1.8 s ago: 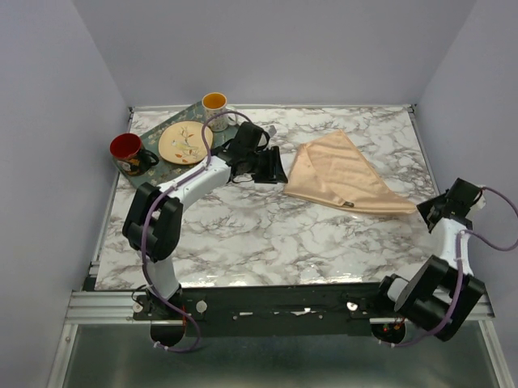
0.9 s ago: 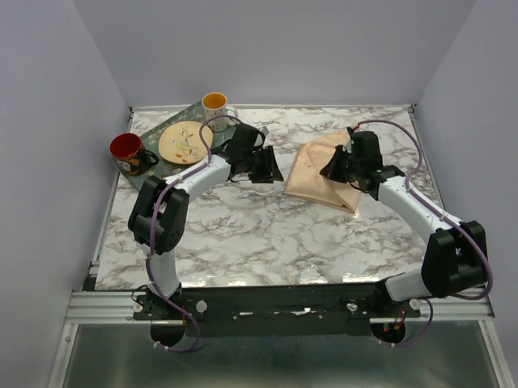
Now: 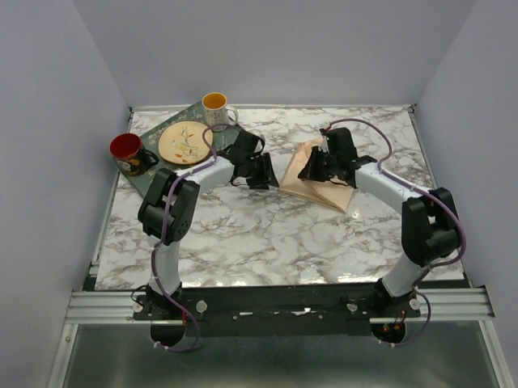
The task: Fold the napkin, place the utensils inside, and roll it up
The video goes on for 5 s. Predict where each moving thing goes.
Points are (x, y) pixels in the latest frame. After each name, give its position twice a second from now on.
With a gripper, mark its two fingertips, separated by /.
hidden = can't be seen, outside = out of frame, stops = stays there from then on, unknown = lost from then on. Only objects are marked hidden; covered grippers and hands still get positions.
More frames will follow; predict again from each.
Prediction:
robot's left gripper: (268, 187)/(277, 184) (267, 186)/(276, 183) (263, 184)/(273, 181) (268, 182)/(281, 178) (274, 185)/(287, 179) (276, 184)/(286, 179) (284, 173)/(284, 173) (279, 179)/(279, 179) (270, 181)/(275, 179) (279, 168)/(283, 167) (288, 183)/(290, 182)
robot's right gripper: (299, 177)/(299, 177) (291, 177)/(291, 177) (278, 176)/(284, 177) (291, 174)/(298, 175) (309, 192)/(317, 194) (310, 193)/(318, 195) (314, 192)/(321, 194) (319, 198)/(322, 199) (330, 196)/(333, 197) (324, 185)/(330, 187) (317, 196)/(319, 197)

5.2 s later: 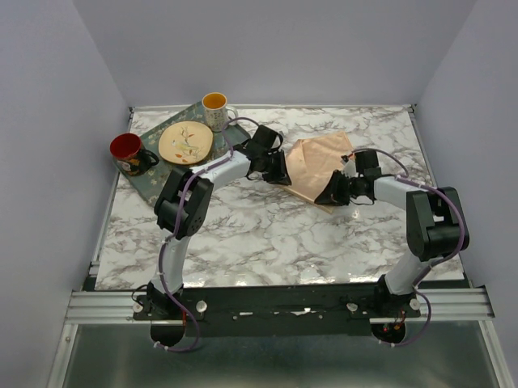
robot's left gripper: (288, 183)/(290, 183) (282, 179)/(286, 179) (289, 175)/(292, 174) (310, 188)/(311, 188) (306, 189)/(307, 189) (304, 188)/(305, 187) (305, 186)/(306, 186) (302, 177)/(305, 176) (261, 168)/(268, 166) (278, 172)/(279, 171) (278, 174)/(279, 174)
robot's right gripper: (315, 201)/(317, 202) (315, 201)/(316, 202) (333, 178)/(335, 179) (344, 183)/(344, 183) (349, 181)/(349, 181) (348, 175)/(348, 175) (351, 168)/(351, 168) (357, 159)/(358, 160) (328, 145)/(338, 146) (302, 182)/(306, 183) (292, 194)/(303, 189)

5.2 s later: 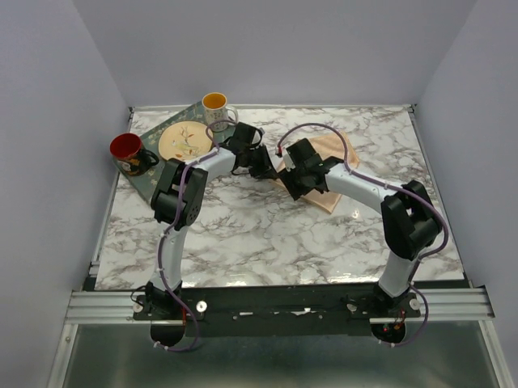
robot's left gripper: (275, 176)/(277, 175) (260, 153)/(265, 151) (259, 162)/(264, 160) (257, 158)/(262, 155) stops

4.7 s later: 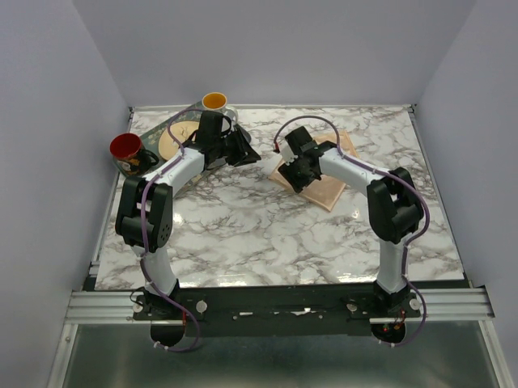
robot's left gripper: (255, 159)/(259, 157) (257, 166)/(260, 164) (285, 181)/(286, 181) (292, 196)/(292, 196) stops
robot's right gripper: (296, 191)/(306, 182) (296, 190)/(308, 181) (310, 183)/(310, 183) (308, 187)/(308, 187) (308, 181)/(308, 181) (308, 185)/(308, 185) (307, 178)/(307, 178) (306, 186)/(306, 186) (305, 180)/(305, 180) (304, 187)/(304, 187) (304, 188)/(304, 188)

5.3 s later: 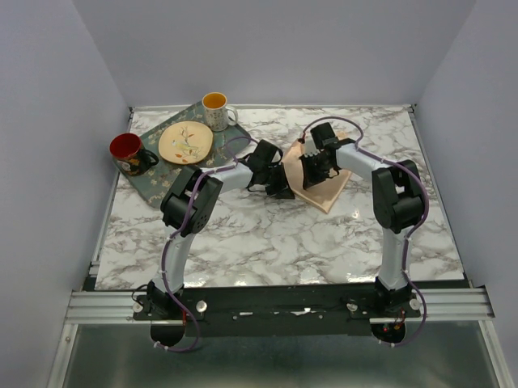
peach cloth napkin: (316, 171) (316, 171) (316, 171) (316, 171) (316, 171) (316, 172) (313, 176) (310, 181) stops
robot's left gripper: (293, 197)/(293, 197) (283, 194)/(283, 194) (262, 182)/(262, 182) (260, 181)/(261, 180) (261, 181)/(261, 181) (261, 180)/(261, 180) (259, 183)/(263, 180) (254, 191)/(266, 179) (263, 197)/(275, 184) (267, 195)/(277, 185) (273, 196)/(277, 192)
robot's right gripper: (304, 188)/(304, 188) (306, 181)/(318, 175) (294, 204)/(306, 192) (295, 202)/(307, 189) (297, 201)/(304, 193) (302, 195)/(304, 193) (296, 196)/(297, 195) (283, 203)/(284, 203) (280, 205)/(281, 205) stops

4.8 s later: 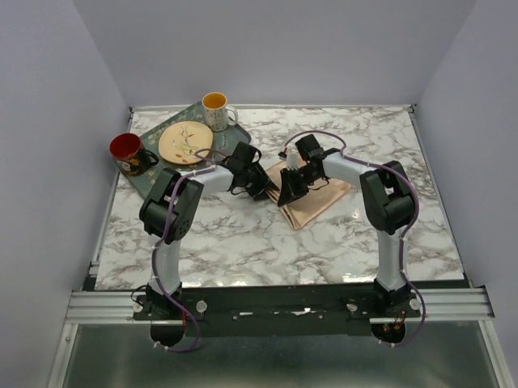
peach cloth napkin: (308, 185) (308, 186) (308, 187) (308, 188) (308, 189) (306, 190) (304, 190) (302, 192) stops
robot's left gripper: (270, 196)/(277, 189) (275, 194)/(275, 194) (274, 196)/(274, 196) (273, 197)/(273, 197) (273, 199)/(273, 199) (273, 200)/(273, 200) (262, 203)/(272, 195) (252, 193)/(267, 186) (249, 205)/(264, 201) (254, 211)/(271, 199) (258, 208)/(270, 197)
robot's right gripper: (279, 205)/(280, 205) (281, 203)/(282, 203) (278, 207)/(289, 202) (277, 218)/(288, 211) (280, 211)/(286, 206) (282, 210)/(282, 210) (279, 213)/(279, 213) stops

